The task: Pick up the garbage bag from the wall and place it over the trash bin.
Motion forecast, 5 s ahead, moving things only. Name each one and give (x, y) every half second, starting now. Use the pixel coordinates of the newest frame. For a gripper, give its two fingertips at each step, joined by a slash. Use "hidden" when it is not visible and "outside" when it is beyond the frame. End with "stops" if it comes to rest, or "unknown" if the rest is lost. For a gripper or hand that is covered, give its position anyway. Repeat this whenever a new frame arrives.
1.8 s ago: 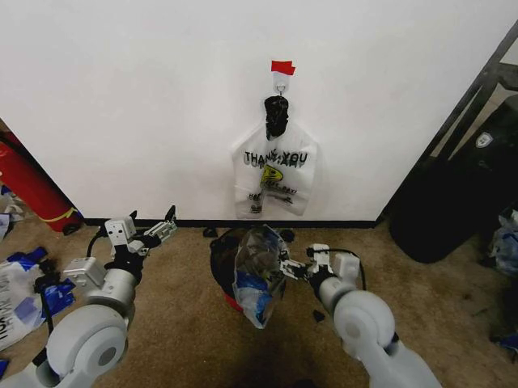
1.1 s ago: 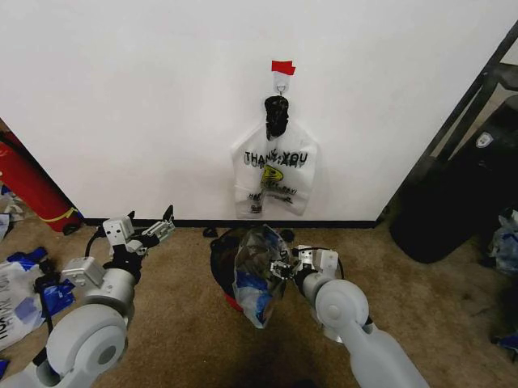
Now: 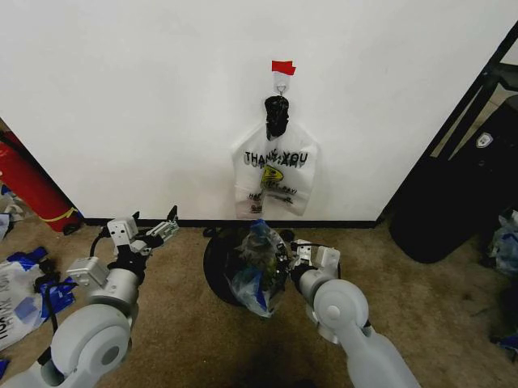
clear plastic bag with blue handles: (258, 269) (264, 263) (262, 268) (261, 272) (260, 275) (260, 276) (258, 276) (254, 275) (250, 273) (247, 269) (245, 263)
black mesh trash bin: (244, 264) (252, 257) (248, 264) (247, 268) (246, 270) (246, 271) (245, 271) (242, 272) (241, 274) (244, 273) (247, 270)
robot's left gripper: (141, 212)/(175, 206) (201, 218)/(236, 228) (221, 239)/(252, 252) (230, 236)/(258, 243) (233, 237)/(258, 241) (242, 238)/(252, 240) (245, 238)/(245, 238) (232, 233)/(232, 233) (217, 221)/(217, 221) (194, 217)/(194, 217) (189, 230)/(189, 230)

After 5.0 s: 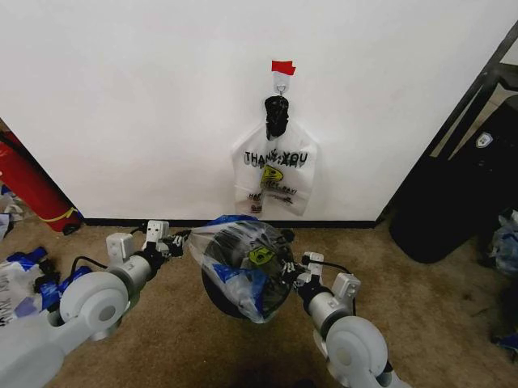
clear plastic bag with blue handles: (245, 263) (256, 260) (263, 258) (258, 261) (257, 266) (257, 265) (256, 261) (268, 255) (272, 253) (269, 254) (273, 250)
black mesh trash bin: (247, 270) (260, 261) (268, 257) (261, 260) (260, 265) (260, 264) (259, 261) (271, 252) (279, 250) (276, 254) (282, 250)
robot's left gripper: (189, 230)/(189, 230) (185, 225)/(194, 226) (180, 214)/(206, 218) (229, 238)/(262, 253) (239, 262)/(267, 280) (249, 277)/(262, 287) (250, 278)/(250, 278) (246, 285)/(246, 285) (231, 283)/(231, 283) (221, 274)/(222, 274) (203, 275)/(213, 282)
robot's right gripper: (281, 255)/(281, 255) (292, 253)/(292, 253) (304, 252)/(304, 252) (294, 249)/(294, 249) (295, 254)/(295, 254) (294, 253)/(294, 253) (292, 252)/(292, 252) (299, 246)/(299, 246) (315, 244)/(315, 244) (309, 250)/(309, 250) (313, 249)/(313, 249)

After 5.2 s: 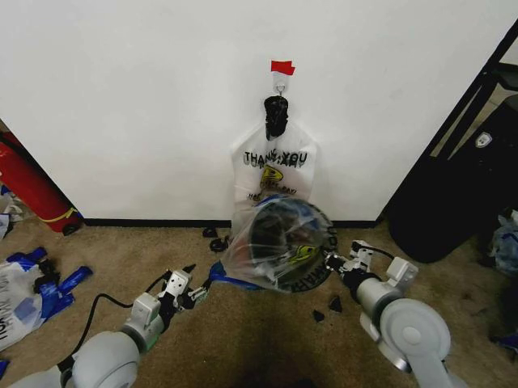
clear plastic bag with blue handles: (276, 246) (284, 247) (283, 249) (282, 251) (281, 252) (287, 250) (294, 249) (291, 251) stops
black mesh trash bin: (288, 247) (298, 243) (293, 246) (289, 248) (287, 250) (293, 248) (300, 244) (297, 246) stops
robot's left gripper: (192, 264)/(209, 274) (193, 261)/(219, 280) (217, 261)/(238, 290) (243, 253)/(263, 264) (269, 250)/(269, 250) (296, 254)/(296, 254) (310, 245)/(310, 245) (297, 243)/(297, 243) (297, 242)/(297, 242) (306, 231)/(306, 231) (300, 237)/(300, 237)
robot's right gripper: (323, 248)/(323, 247) (330, 247)/(330, 247) (328, 247)/(328, 247) (326, 241)/(325, 241) (323, 244)/(323, 244) (332, 238)/(331, 238) (338, 235)/(338, 235) (335, 235)/(335, 235) stops

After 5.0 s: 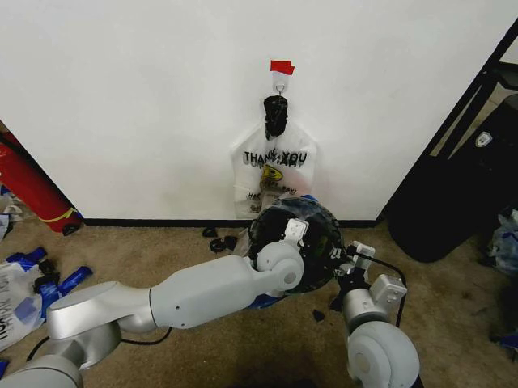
clear plastic bag with blue handles: (290, 250) (291, 249) (292, 249) (292, 248) (296, 246) (305, 243) (307, 243) (303, 243) (296, 247) (293, 252) (293, 253)
black mesh trash bin: (295, 245) (297, 245) (299, 245) (300, 246) (305, 243) (315, 241) (318, 241) (314, 242) (305, 248) (299, 252) (302, 252)
robot's left gripper: (300, 237)/(300, 237) (300, 241)/(300, 242) (307, 237)/(307, 237) (302, 230)/(304, 230) (244, 221)/(264, 223) (232, 242)/(258, 244) (240, 246)/(253, 247) (242, 241)/(242, 241) (236, 246)/(236, 246) (237, 253)/(242, 253) (233, 258)/(254, 266)
robot's right gripper: (333, 237)/(333, 237) (329, 239)/(329, 239) (335, 241)/(335, 241) (337, 245)/(337, 245) (339, 246)/(339, 246) (349, 248)/(349, 248) (349, 248)/(349, 248) (347, 250)/(347, 250) (338, 256)/(338, 256) stops

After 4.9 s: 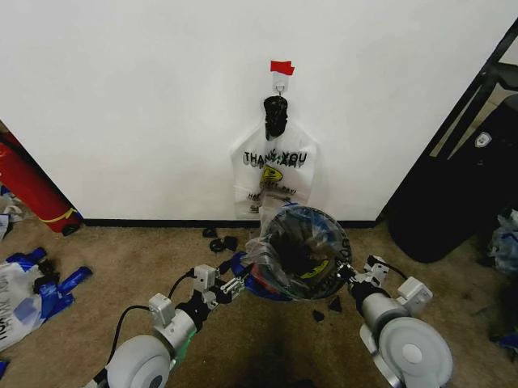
clear plastic bag with blue handles: (294, 253) (291, 252) (280, 264) (265, 271) (259, 272) (255, 271) (252, 271) stops
black mesh trash bin: (302, 252) (304, 252) (291, 262) (275, 269) (269, 270) (265, 269) (261, 269) stops
robot's left gripper: (235, 259)/(252, 265) (221, 261)/(249, 276) (171, 233)/(204, 237) (81, 248)/(124, 243) (84, 250)/(125, 243) (91, 251)/(131, 244) (94, 249)/(134, 242) (136, 236)/(175, 235) (145, 228)/(182, 228) (149, 238)/(187, 238) unknown
robot's right gripper: (336, 259)/(336, 259) (337, 257)/(337, 257) (326, 265)/(326, 265) (305, 269)/(305, 269) (307, 272)/(297, 266) (313, 274)/(292, 261) (337, 246)/(309, 240) (420, 264)/(374, 260) (411, 263)/(363, 259) (423, 266)/(371, 262) unknown

